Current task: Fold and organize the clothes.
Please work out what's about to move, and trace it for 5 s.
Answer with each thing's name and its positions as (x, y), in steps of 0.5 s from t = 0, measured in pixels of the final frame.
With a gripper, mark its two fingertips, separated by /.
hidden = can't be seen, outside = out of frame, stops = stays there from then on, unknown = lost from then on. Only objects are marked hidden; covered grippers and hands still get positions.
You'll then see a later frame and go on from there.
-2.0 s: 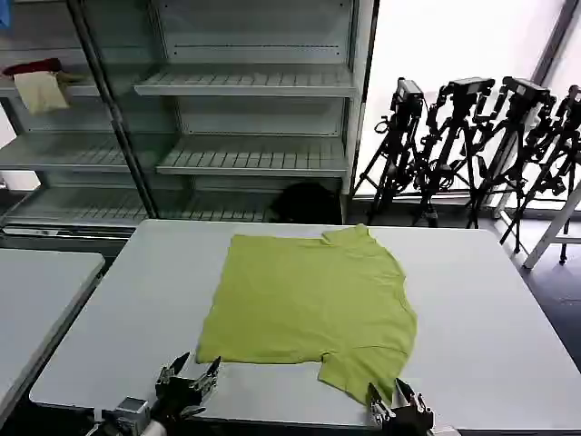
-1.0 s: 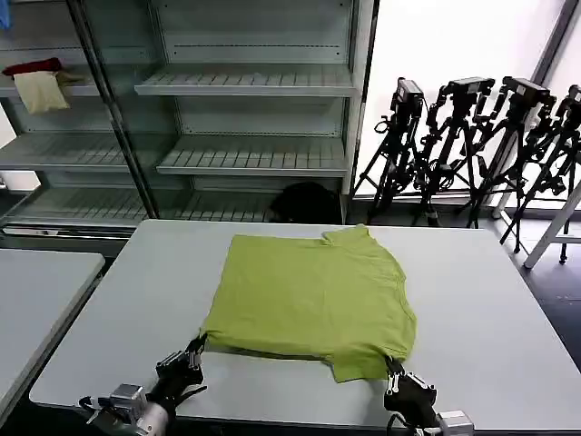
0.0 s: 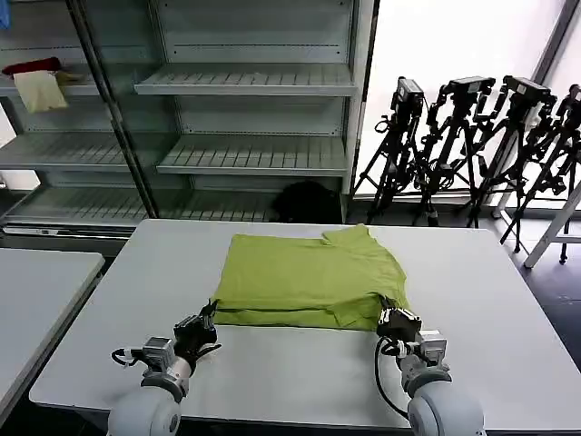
green T-shirt: (311, 281) (311, 280) (311, 280) (311, 280) (311, 281) (310, 282) (301, 297) (290, 320) stops
robot's left gripper: (213, 302)/(213, 302) (201, 294)/(232, 297) (198, 298)/(229, 300) (206, 307)/(223, 309) (221, 315)/(221, 315) (222, 316)/(222, 316) (208, 327)/(208, 327) (192, 360)/(192, 360) (163, 362)/(201, 366) (144, 348)/(183, 351) (168, 285)/(203, 290)
robot's right gripper: (380, 288)/(383, 288) (369, 282)/(401, 279) (386, 305)/(418, 303) (408, 319)/(408, 319) (410, 322)/(410, 322) (409, 324)/(409, 324) (403, 340)/(403, 340) (395, 364)/(395, 364) (382, 368)/(419, 364) (385, 339)/(422, 337) (360, 267)/(392, 264)

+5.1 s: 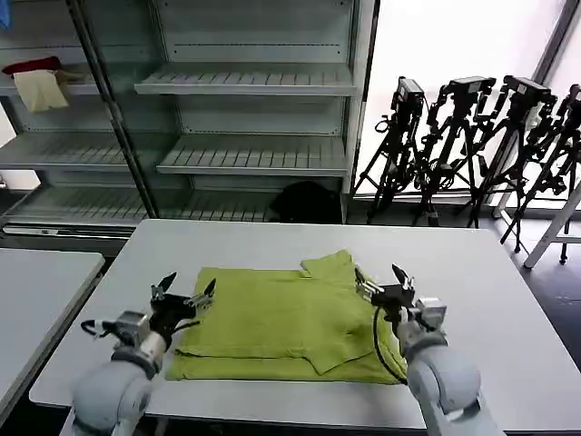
green T-shirt: (290, 323) (290, 323) (289, 323) (289, 322) (287, 320) (287, 317) (285, 320) (283, 331) (283, 335) stops
robot's left gripper: (176, 276)/(209, 281) (194, 256)/(222, 261) (191, 262)/(218, 268) (202, 267)/(212, 269) (209, 271)/(210, 271) (206, 259)/(206, 259) (209, 266)/(209, 266) (201, 289)/(201, 289) (202, 308)/(202, 308) (198, 311)/(198, 311) (180, 305)/(210, 318)
robot's right gripper: (355, 259)/(385, 256) (343, 244)/(370, 241) (334, 246)/(360, 243) (343, 253)/(345, 253) (341, 253)/(341, 253) (341, 242)/(341, 242) (343, 263)/(343, 263) (350, 299)/(350, 299) (359, 315)/(359, 315) (366, 316)/(366, 316) (354, 322)/(386, 314)

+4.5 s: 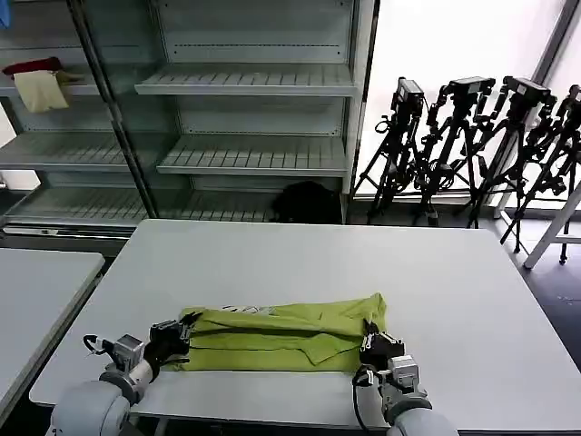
green T-shirt: (282, 337) (282, 337) (282, 337) (282, 337) (278, 336) (259, 334) (240, 331) (223, 327) (215, 323) (228, 326) (231, 328)
robot's left gripper: (198, 311)/(198, 311) (180, 305)/(210, 318) (175, 297)/(206, 307) (165, 317)/(193, 319) (180, 333)/(181, 333) (186, 331)/(186, 331) (163, 311)/(163, 311) (96, 277)/(96, 277) (170, 282)/(170, 282) (240, 295)/(240, 295) (248, 300)/(280, 312)
robot's right gripper: (366, 316)/(366, 316) (354, 322)/(386, 314) (369, 320)/(401, 311) (385, 269)/(421, 268) (389, 254)/(425, 255) (394, 251)/(431, 253) (401, 253)/(437, 255) (403, 257)/(440, 260) (405, 262)/(441, 265) (400, 264)/(435, 266) (399, 268)/(434, 270)

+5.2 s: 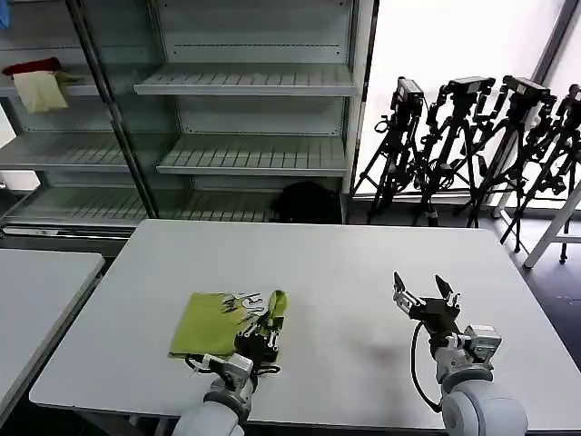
green T-shirt: (231, 329) (231, 329) (231, 329) (231, 329) (231, 329) (229, 328) (203, 319) (131, 293) (123, 299) (192, 298) (232, 296)
robot's left gripper: (255, 306)/(287, 318) (269, 317)/(299, 329) (254, 293)/(287, 299) (157, 291)/(190, 290) (164, 309)/(195, 308) (191, 320)/(191, 320) (187, 313)/(187, 313) (108, 276)/(108, 276) (114, 261)/(114, 261) (234, 299)/(235, 299) (259, 267)/(288, 279)
robot's right gripper: (399, 269)/(434, 271) (400, 271)/(435, 272) (398, 269)/(433, 271) (392, 272)/(426, 274) (391, 275)/(425, 277) (389, 273)/(423, 275) (391, 274)/(425, 275) (395, 279)/(428, 281) (404, 290)/(437, 292) (410, 297)/(444, 301) (385, 301)/(417, 301)

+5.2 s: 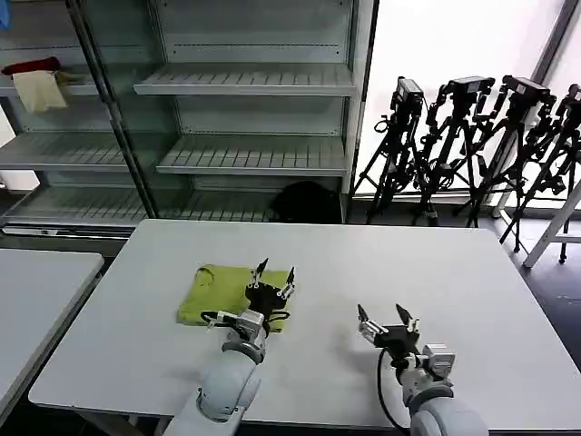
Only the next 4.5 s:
green T-shirt: (237, 297) (237, 297) (237, 297) (241, 296) (263, 292) (281, 293) (298, 295) stops
robot's left gripper: (265, 261)/(296, 272) (208, 242)/(243, 248) (182, 275)/(218, 276) (176, 290)/(211, 290) (178, 293)/(213, 293) (180, 294)/(215, 294) (180, 295)/(214, 294) (169, 285)/(203, 285) (148, 277)/(182, 279) (144, 279)/(179, 281)
robot's right gripper: (366, 301)/(398, 300) (292, 296)/(321, 297) (280, 298)/(280, 298) (283, 297)/(283, 297) (299, 280)/(299, 280) (334, 282)/(334, 282) (329, 282)/(358, 281) (375, 272)/(406, 267) (432, 268)/(466, 261) (451, 275)/(487, 268)

